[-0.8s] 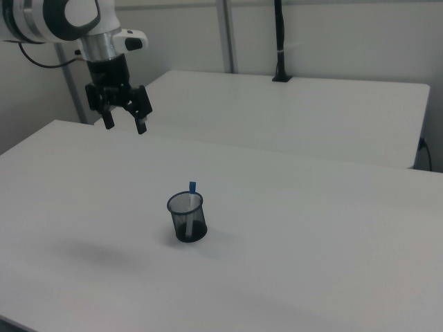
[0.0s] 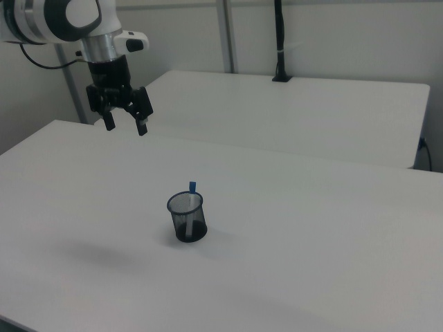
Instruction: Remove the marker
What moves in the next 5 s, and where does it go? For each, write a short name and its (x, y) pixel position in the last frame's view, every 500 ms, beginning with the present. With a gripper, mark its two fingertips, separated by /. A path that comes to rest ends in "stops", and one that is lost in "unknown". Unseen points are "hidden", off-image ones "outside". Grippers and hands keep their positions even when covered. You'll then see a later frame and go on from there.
blue and white marker: (190, 210) (190, 210) (190, 210) (190, 210) (191, 209) (192, 208) (194, 206) (184, 178) (152, 179) (142, 191) (147, 202)
gripper: (143, 133)/(113, 129) (152, 135)/(123, 130) (186, 148)/(156, 143) (203, 176)/(175, 172) (201, 188)/(186, 187) (197, 189)/(190, 188) (197, 186)/(192, 185) (193, 156)/(187, 155) (154, 149)/(148, 149) (142, 179)/(137, 178) (152, 190)/(140, 187)

